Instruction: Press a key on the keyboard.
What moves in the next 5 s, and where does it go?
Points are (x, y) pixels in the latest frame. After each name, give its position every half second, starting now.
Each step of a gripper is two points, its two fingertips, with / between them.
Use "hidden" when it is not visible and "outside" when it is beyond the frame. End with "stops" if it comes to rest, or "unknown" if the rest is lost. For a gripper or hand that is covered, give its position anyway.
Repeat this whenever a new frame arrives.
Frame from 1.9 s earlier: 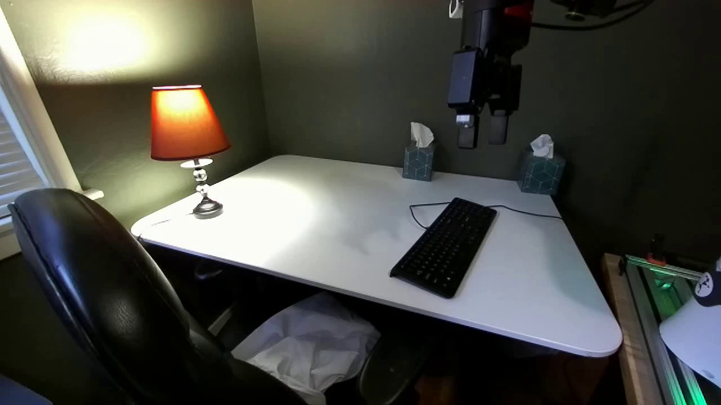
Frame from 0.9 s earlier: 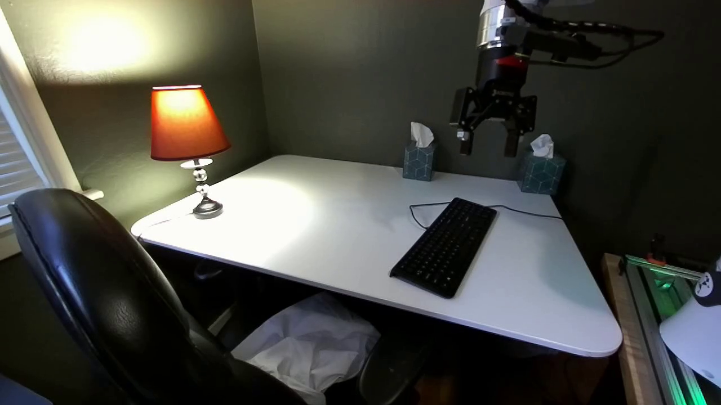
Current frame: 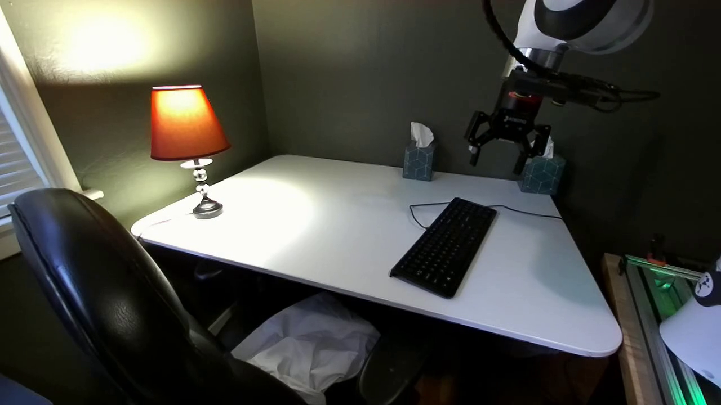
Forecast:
gripper: (514, 174)/(474, 167) (518, 173)/(478, 165) (524, 181)/(483, 173) (523, 194)/(493, 188) (506, 199)/(499, 198) (503, 207)/(502, 207) (500, 213)/(500, 213) (495, 216)/(495, 215) (490, 220)/(490, 219) (487, 224)/(487, 224) (484, 226)/(483, 226)

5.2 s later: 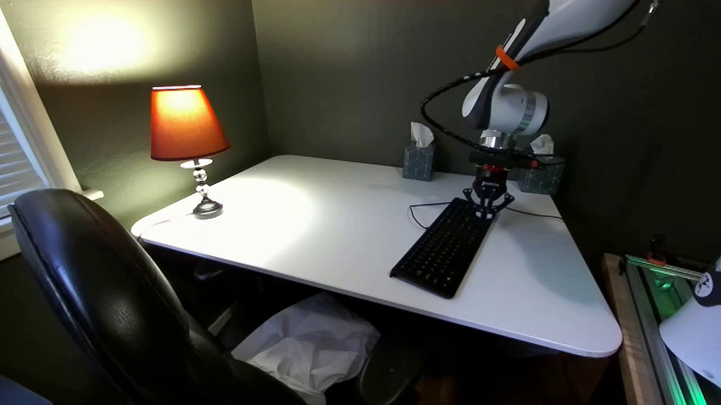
gripper: (482, 227)/(482, 227) (479, 229)/(479, 229) (476, 230)/(476, 230) (475, 232)/(475, 232) (475, 232)/(475, 232) (475, 232)/(475, 232) (475, 229)/(475, 229) (476, 223)/(470, 222) (488, 218)/(462, 212) (493, 208)/(460, 201) (496, 202)/(463, 196)

